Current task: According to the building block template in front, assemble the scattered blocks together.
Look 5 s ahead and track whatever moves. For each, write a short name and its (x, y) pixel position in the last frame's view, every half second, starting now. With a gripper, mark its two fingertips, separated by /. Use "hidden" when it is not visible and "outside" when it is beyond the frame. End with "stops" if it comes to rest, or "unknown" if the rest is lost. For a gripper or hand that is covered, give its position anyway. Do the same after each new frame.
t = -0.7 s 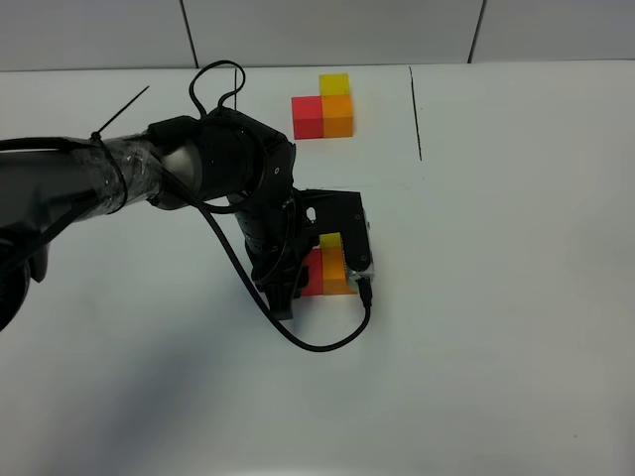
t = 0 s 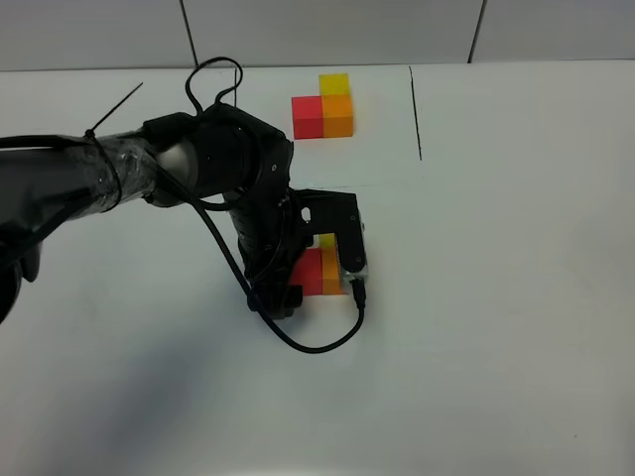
black robot gripper: (296, 300)/(295, 245) (265, 239)/(257, 187) (193, 210)/(185, 167) (100, 212)/(92, 176) (30, 226)/(22, 192) outside outside outside outside outside outside

